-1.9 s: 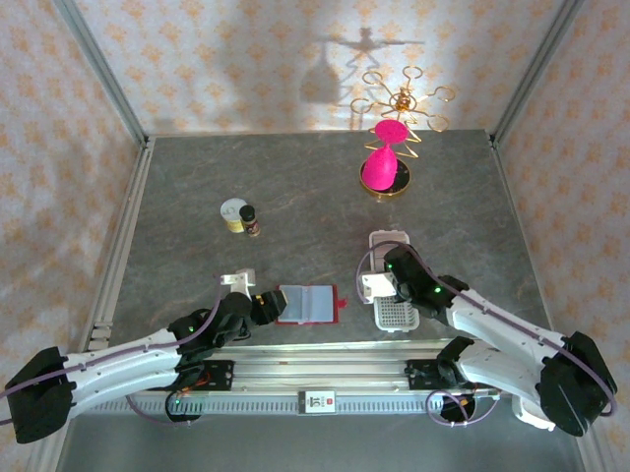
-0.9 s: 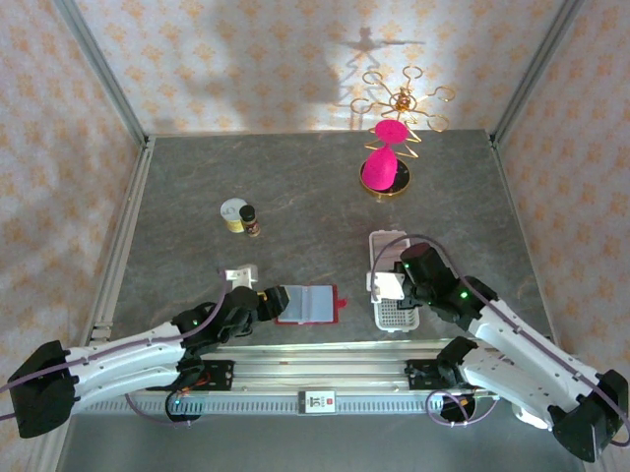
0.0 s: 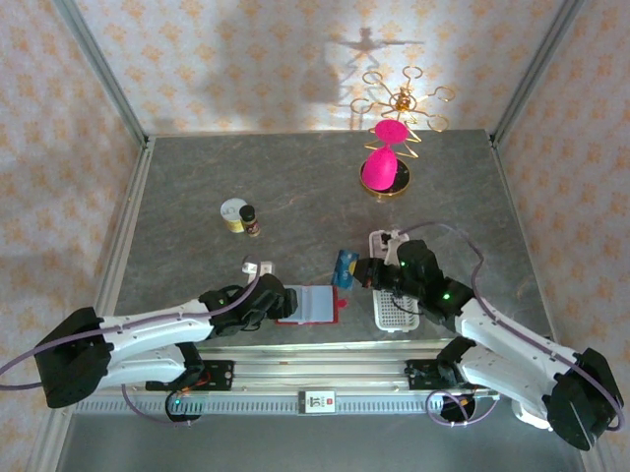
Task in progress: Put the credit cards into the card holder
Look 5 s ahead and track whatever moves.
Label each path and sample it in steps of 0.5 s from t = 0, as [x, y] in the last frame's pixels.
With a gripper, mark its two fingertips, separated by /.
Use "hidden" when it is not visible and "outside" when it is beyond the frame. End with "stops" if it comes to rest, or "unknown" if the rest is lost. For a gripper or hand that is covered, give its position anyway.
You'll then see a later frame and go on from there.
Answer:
blue credit card: [345, 268] [347, 268] [362, 248] hidden hidden [396, 301] stops
robot's right gripper: [352, 266]/[352, 266] [347, 276]/[347, 276] [378, 236]/[379, 236] [396, 288]/[397, 288] [404, 296]/[406, 297] [403, 293]/[421, 296] [380, 258]/[403, 259] [397, 278]/[411, 255] [398, 277]/[402, 252] [389, 279]/[391, 257] [392, 273]/[392, 264]

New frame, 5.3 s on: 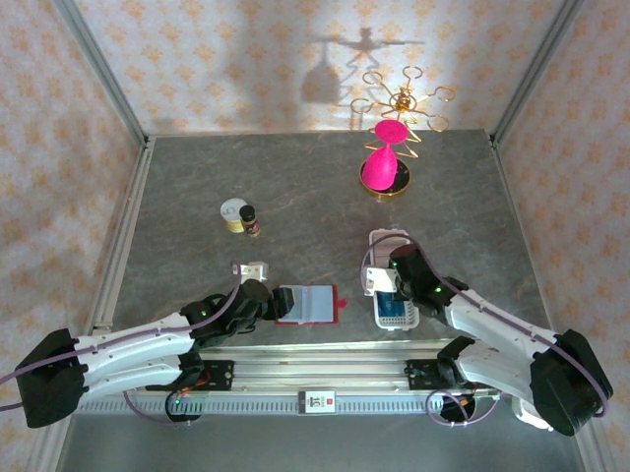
blue credit card: hidden hidden hidden hidden hidden [354, 247] [343, 267] [332, 285] [327, 291] [323, 296] [318, 295]
robot's right gripper: [393, 273]/[393, 265] [393, 271]/[394, 266] [394, 270]/[395, 266] [397, 271]/[397, 270] [394, 271]/[394, 271] [367, 242]/[367, 242] [349, 276]/[350, 276] [337, 282]/[337, 282] [333, 287]/[333, 287] [328, 292]/[328, 292] [323, 293]/[323, 293]

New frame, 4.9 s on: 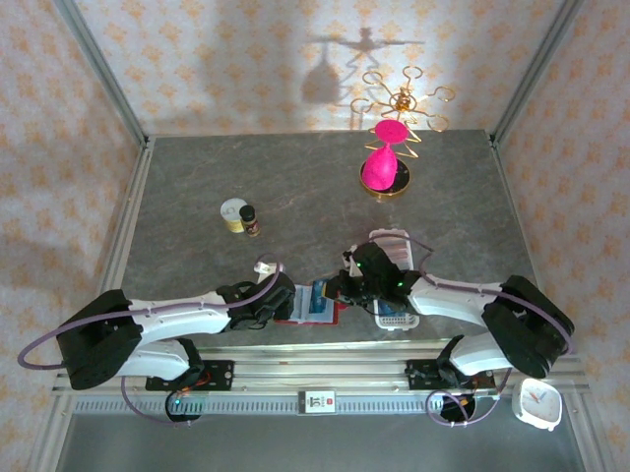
blue credit card: [319, 296] [312, 293] [307, 299] [304, 302] [302, 302] [302, 302] [300, 302] [294, 305] [289, 306] stops
robot's right gripper: [324, 293]/[324, 293] [317, 290]/[317, 290] [313, 295]/[313, 295] [310, 299]/[310, 299] [307, 299]/[307, 299] [303, 298]/[305, 299] [302, 296]/[310, 298] [299, 300]/[302, 300] stops

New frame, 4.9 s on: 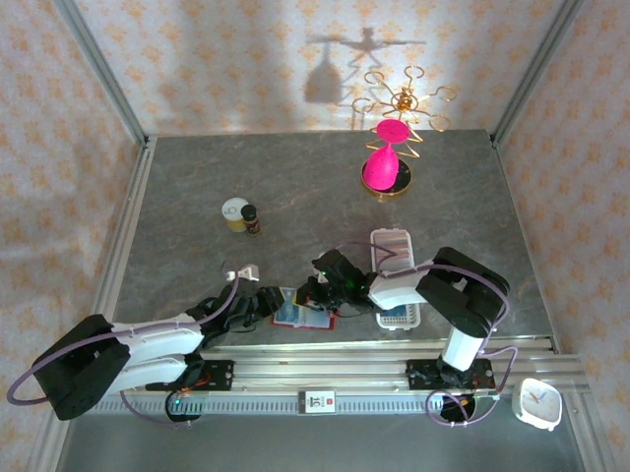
red card holder: [304, 309] [307, 310] [308, 311] [309, 312] [307, 312] [306, 312] [308, 311] [315, 311] stops
robot's left gripper: [278, 298]/[284, 295] [278, 303]/[284, 300] [281, 304]/[281, 304] [280, 305]/[280, 305] [277, 304]/[277, 304] [276, 304]/[276, 304] [277, 302]/[277, 302] [303, 304]/[312, 300] [321, 307]/[321, 307] [305, 299]/[305, 299] [308, 312]/[309, 312]
robot's right gripper: [296, 301]/[296, 301] [297, 302]/[297, 302] [297, 300]/[301, 302] [319, 291]/[330, 293] [339, 298]/[355, 298] [345, 300]/[353, 300] [345, 302]/[345, 302] [341, 304]/[341, 304] [339, 304]/[340, 304] [335, 303]/[335, 303] [334, 302]/[334, 302]

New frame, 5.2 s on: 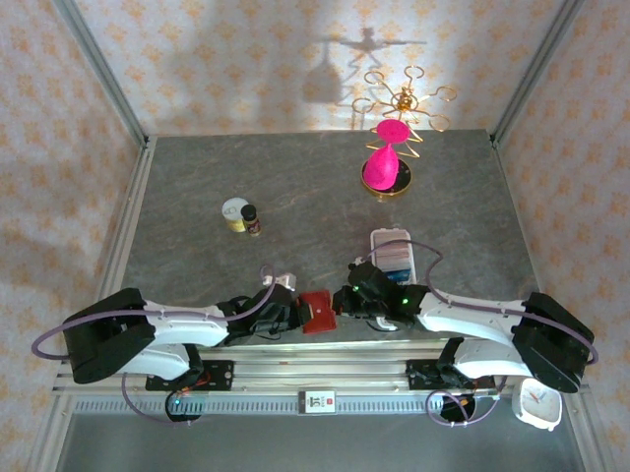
robot's left gripper: [311, 311]/[311, 311] [311, 311]/[312, 311] [311, 311]/[311, 311] [311, 311]/[311, 311] [311, 311]/[311, 311] [311, 311]/[311, 311] [311, 312]/[311, 311] [310, 312]/[311, 312] [301, 310]/[301, 310] [237, 264]/[264, 250] [178, 221]/[214, 204]
robot's right gripper: [333, 303]/[334, 303] [324, 308]/[324, 308] [322, 308]/[322, 308] [322, 307]/[323, 307] [324, 305]/[324, 305] [320, 306]/[321, 306] [319, 306]/[319, 306] [318, 309]/[318, 309] [316, 309]/[316, 309] [307, 273]/[329, 275] [382, 196]/[423, 204]

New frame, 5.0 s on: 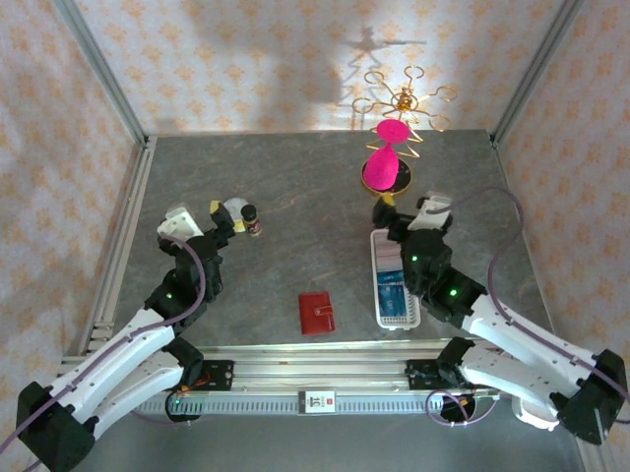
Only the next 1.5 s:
robot's left gripper: [175, 222]/[211, 204] [142, 251]/[174, 228] [156, 240]/[189, 224] [168, 224]/[202, 211]
robot's right gripper: [389, 195]/[429, 203] [450, 217]/[483, 233] [428, 221]/[462, 229] [427, 213]/[460, 220]

